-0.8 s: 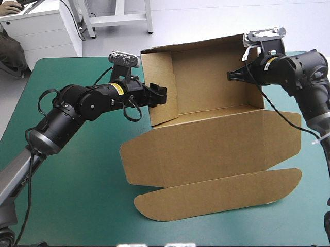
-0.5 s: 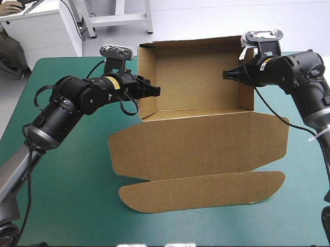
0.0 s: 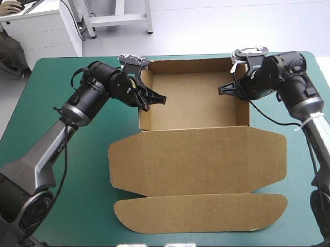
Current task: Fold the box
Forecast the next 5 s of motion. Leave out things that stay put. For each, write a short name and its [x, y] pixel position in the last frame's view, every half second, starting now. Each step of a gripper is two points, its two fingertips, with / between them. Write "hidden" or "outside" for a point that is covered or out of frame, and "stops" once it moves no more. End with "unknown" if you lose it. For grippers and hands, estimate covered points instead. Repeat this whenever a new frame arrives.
brown cardboard box: [197, 149] [195, 162] [192, 168] [188, 170] [187, 169] [187, 168] [187, 168] [189, 167] [222, 158] [255, 148] [286, 139]
left gripper: [144, 99]/[148, 99] [145, 111]/[150, 111] [143, 117]/[151, 118] [139, 119]/[153, 123] [123, 102]/[140, 107] [96, 105]/[110, 114] [72, 162]/[82, 177] [73, 202]/[82, 220] [74, 199]/[83, 217] [76, 196]/[84, 215] [77, 193]/[85, 212]
right gripper: [237, 94]/[242, 93] [232, 107]/[237, 107] [225, 116]/[235, 115] [215, 121]/[233, 119] [219, 109]/[239, 105] [226, 99]/[246, 95] [221, 105]/[241, 102] [219, 120]/[236, 117] [255, 110]/[268, 109] [292, 99]/[300, 101] [324, 90]/[328, 94]

